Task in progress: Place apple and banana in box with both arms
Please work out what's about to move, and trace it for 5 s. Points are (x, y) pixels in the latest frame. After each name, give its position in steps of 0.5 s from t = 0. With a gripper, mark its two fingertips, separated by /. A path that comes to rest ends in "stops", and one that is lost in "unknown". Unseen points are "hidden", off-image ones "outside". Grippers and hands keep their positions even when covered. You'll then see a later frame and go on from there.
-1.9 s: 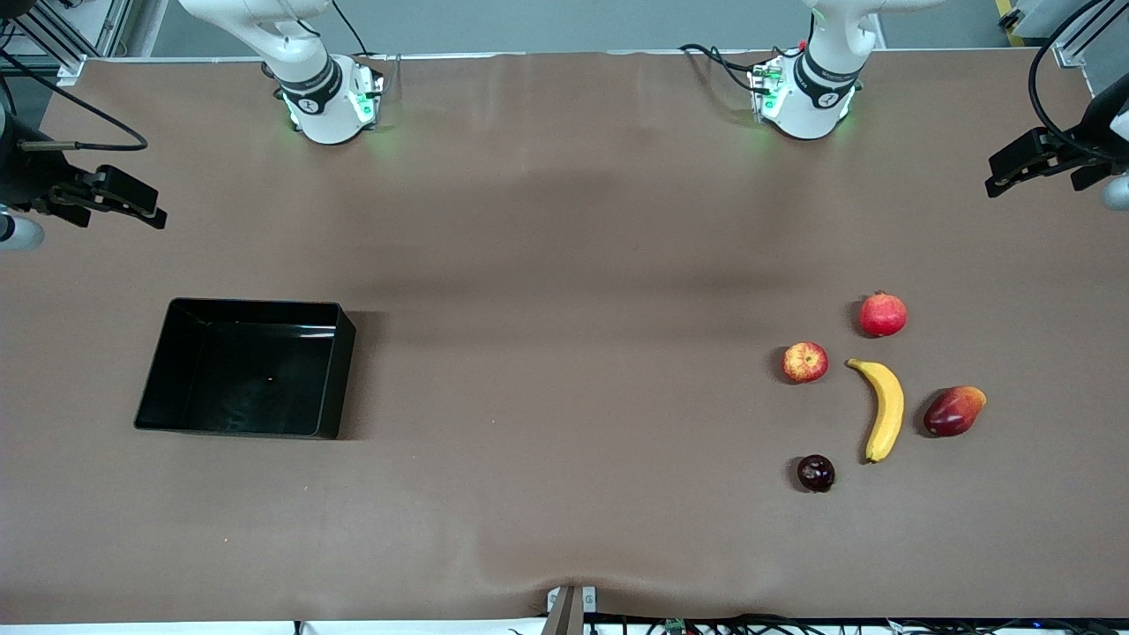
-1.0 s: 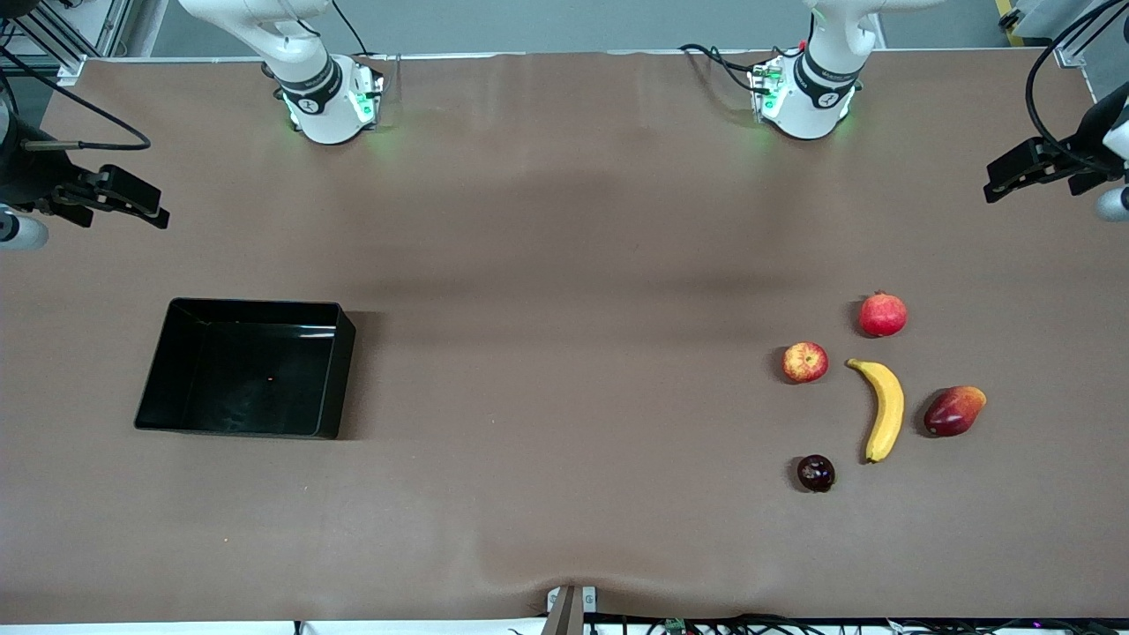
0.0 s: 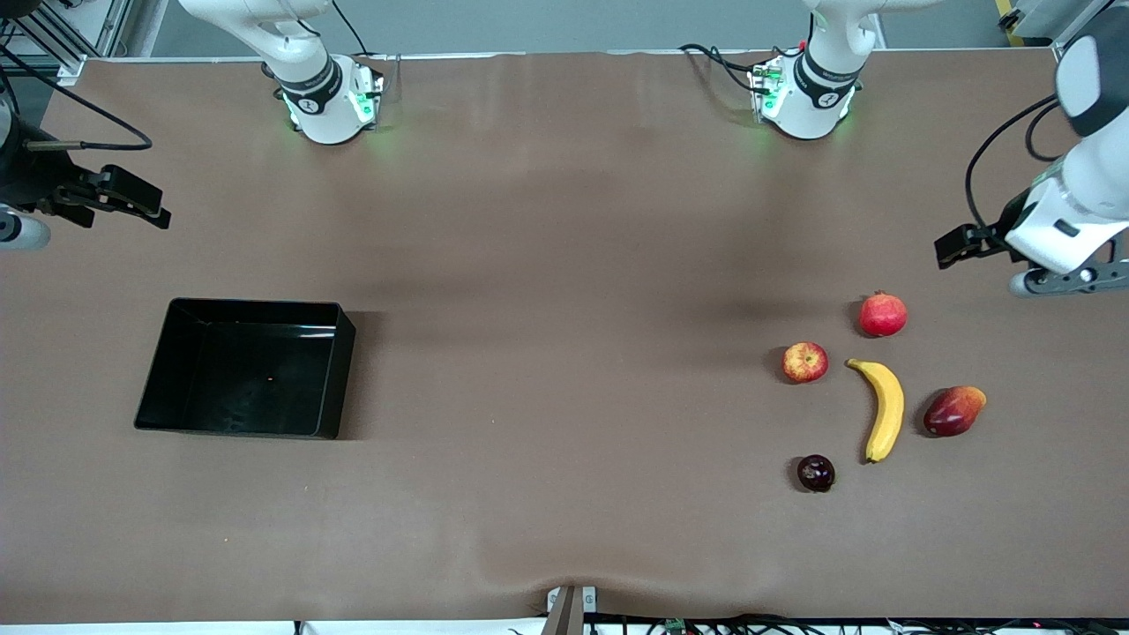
black box: (247, 369) (247, 369) (247, 369) (247, 369) (247, 369) (247, 369) (247, 369) (247, 369) (252, 361) (336, 363) (468, 357)
red-yellow apple: (804, 362) (804, 362) (804, 362) (804, 362) (804, 362) (803, 363) (803, 363) (803, 365) (812, 354) (831, 335) (836, 321)
robot's left gripper: (941, 265)/(1007, 258) (890, 289)/(951, 286) (854, 322)/(910, 321) (813, 349)/(863, 347) (793, 362)/(840, 361) (787, 364)/(833, 363) (786, 365)/(828, 364) (787, 366)/(823, 366) (794, 357)/(833, 358) (816, 332)/(859, 332) (821, 319)/(866, 319)
robot's right gripper: (95, 220)/(165, 221) (96, 223)/(166, 224) (104, 267)/(170, 270) (91, 295)/(152, 297) (88, 344)/(143, 344) (105, 377)/(154, 377) (151, 374)/(194, 373) (173, 369)/(188, 368) (168, 372)/(169, 372) (254, 374)/(255, 374) (387, 352)/(388, 352)

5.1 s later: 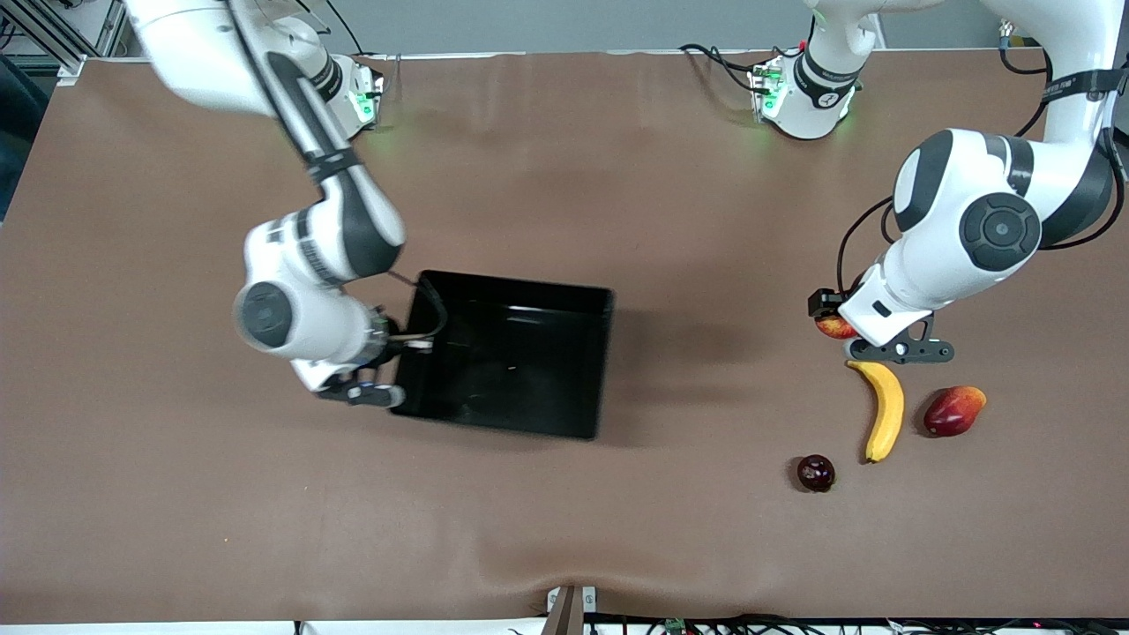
black box: (505, 355) (573, 341) (596, 338) stops
red-yellow apple: (836, 317) (803, 306) (741, 300) (673, 304) (631, 323) hidden hidden hidden hidden hidden hidden
robot's left gripper: (819, 316)/(864, 318) (790, 305)/(837, 304) (726, 294)/(769, 287) (653, 317)/(691, 300) (608, 340)/(643, 321) (607, 350)/(642, 332) (617, 357)/(650, 340) (622, 364)/(655, 347) stops
robot's right gripper: (419, 347)/(420, 347) (497, 334)/(498, 334) (518, 325)/(534, 327) (492, 328)/(539, 334) (348, 345)/(399, 346) (209, 315)/(261, 316) (112, 245)/(174, 249) (78, 220)/(143, 226) (51, 220)/(120, 225) stops

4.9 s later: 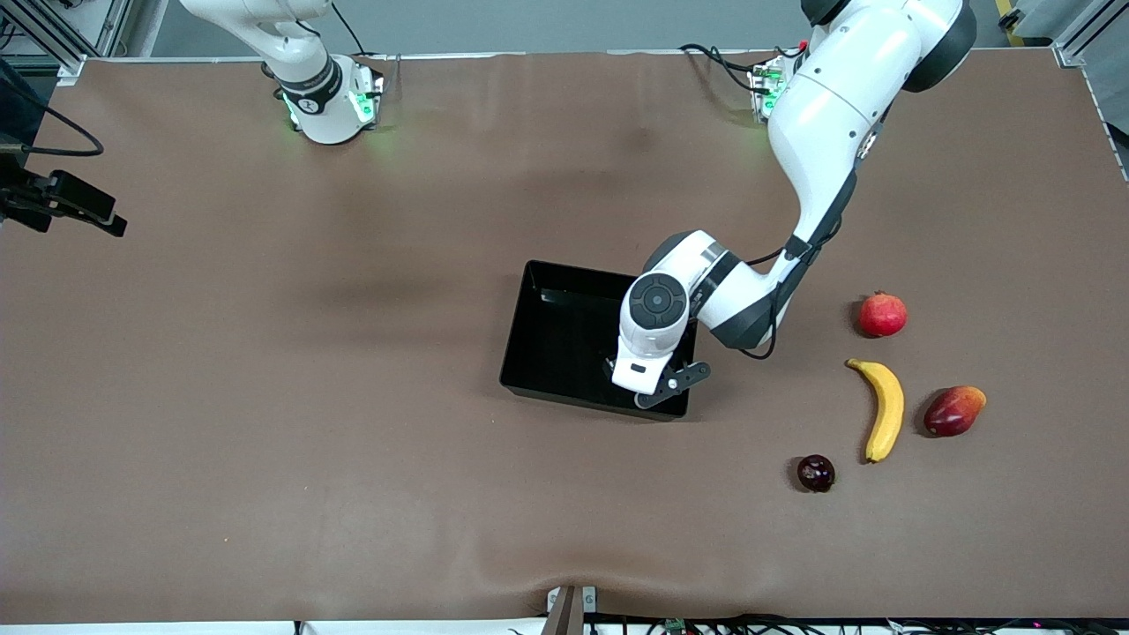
robot's left gripper: (621, 371)/(663, 350) (631, 365)/(676, 341) (723, 357)/(774, 330) (813, 351)/(868, 335) (861, 362)/(915, 353) (876, 367)/(930, 363) (877, 369)/(931, 367) (877, 372)/(930, 371) (873, 376)/(924, 375) (864, 381)/(914, 380) (863, 386)/(912, 385)

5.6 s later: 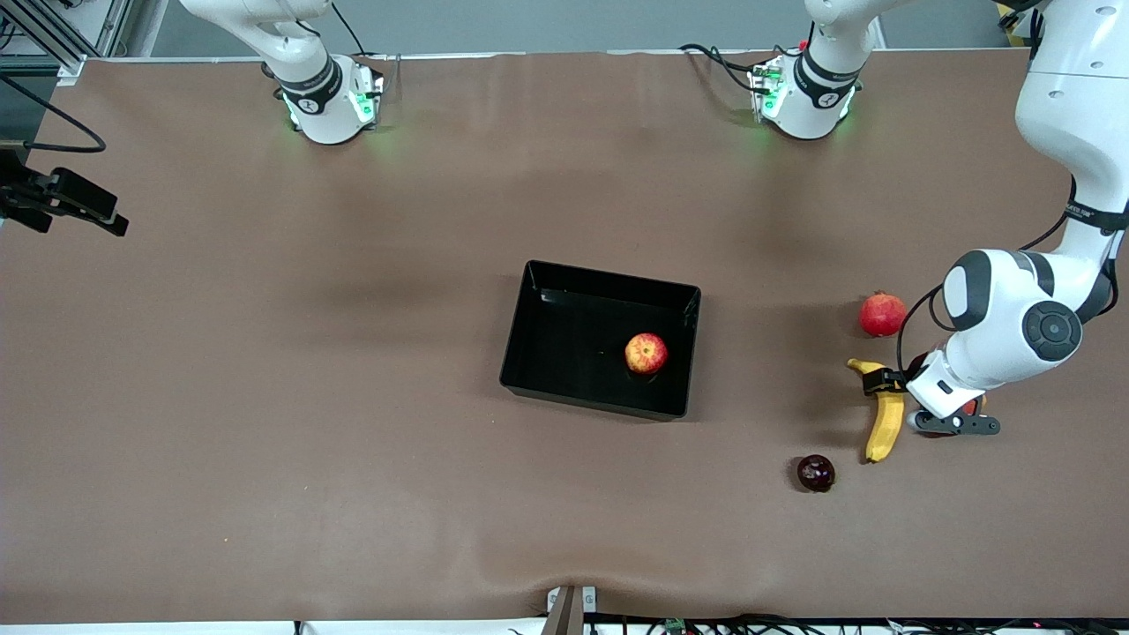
yellow banana: (882, 407) (880, 408) (878, 409) (873, 404) (874, 402) (872, 389) (814, 374) (731, 352) (650, 330) (611, 323) (591, 330)
robot's left gripper: (869, 392)/(917, 395) (865, 396)/(909, 401) (864, 396)/(904, 402) (871, 398)/(891, 401) (871, 399)/(893, 402) (877, 386)/(901, 391) (817, 370)/(842, 373) (727, 344)/(752, 344) (646, 320)/(669, 317) (606, 315)/(628, 309) (586, 324)/(606, 317)

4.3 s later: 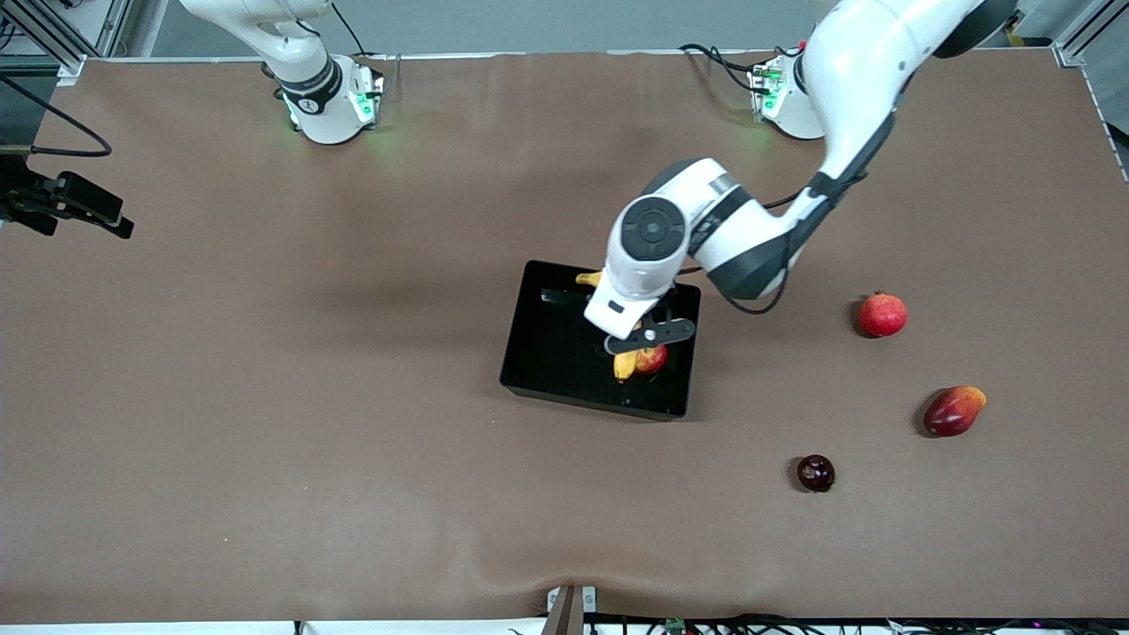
yellow banana: (617, 321) (596, 328) (581, 334) (573, 336) stops
robot's left gripper: (615, 313)/(637, 307) (593, 319)/(613, 312) (575, 327)/(595, 319) (569, 330)/(588, 323) (568, 333)/(592, 325) (563, 351)/(608, 335) (669, 356)/(723, 331) (829, 328)/(888, 296) (940, 287)/(1013, 264) (978, 250)/(1058, 231) (1013, 217)/(1094, 208)

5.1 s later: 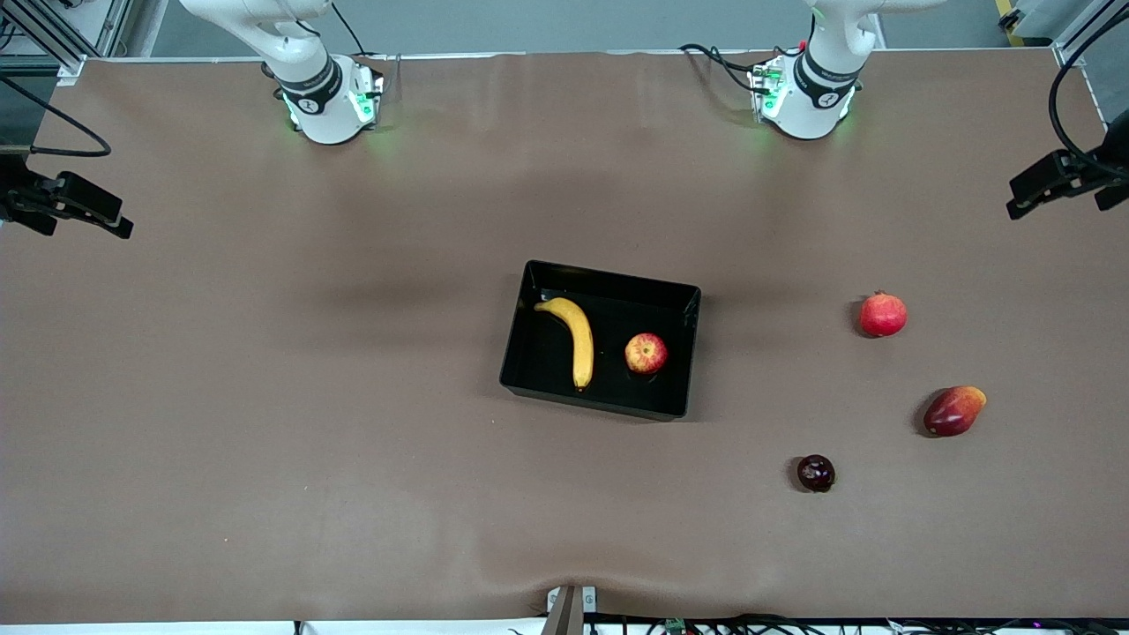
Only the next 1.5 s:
robot's left gripper: (1011, 213)/(1092, 204) (968, 185)/(1047, 181) stops

